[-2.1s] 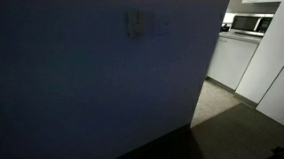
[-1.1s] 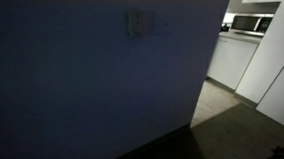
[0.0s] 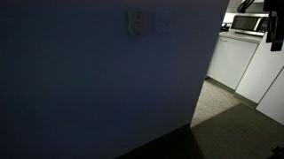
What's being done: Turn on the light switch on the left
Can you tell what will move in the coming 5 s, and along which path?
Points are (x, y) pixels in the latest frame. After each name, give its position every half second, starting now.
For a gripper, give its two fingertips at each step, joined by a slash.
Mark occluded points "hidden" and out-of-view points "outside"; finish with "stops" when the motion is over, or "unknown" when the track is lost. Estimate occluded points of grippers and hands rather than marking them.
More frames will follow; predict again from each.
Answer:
gripper: (269, 43)/(275, 51) (233, 36)/(243, 44) (211, 34)/(222, 42) (210, 35)/(221, 43) (199, 39)/(209, 48) (184, 43)/(195, 53) (177, 41)/(187, 51) (174, 39)/(185, 48) (165, 36)/(176, 44) (159, 30)/(168, 40) (162, 28)/(169, 39)

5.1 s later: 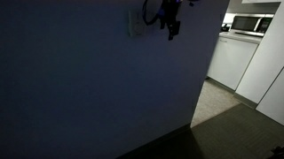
gripper: (162, 29)/(170, 39) (163, 27)/(170, 37) (162, 24)/(169, 35) (162, 24)/(169, 35) (163, 28)/(169, 38) (161, 35)/(168, 44) (158, 29)/(165, 39) (159, 28)/(166, 38) (159, 28)/(165, 38) (161, 31)/(167, 41) (161, 30)/(168, 40)

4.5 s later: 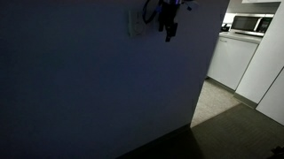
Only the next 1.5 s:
gripper: (161, 31)/(167, 41) (161, 29)/(168, 39) (162, 24)/(169, 34) (162, 22)/(169, 33)

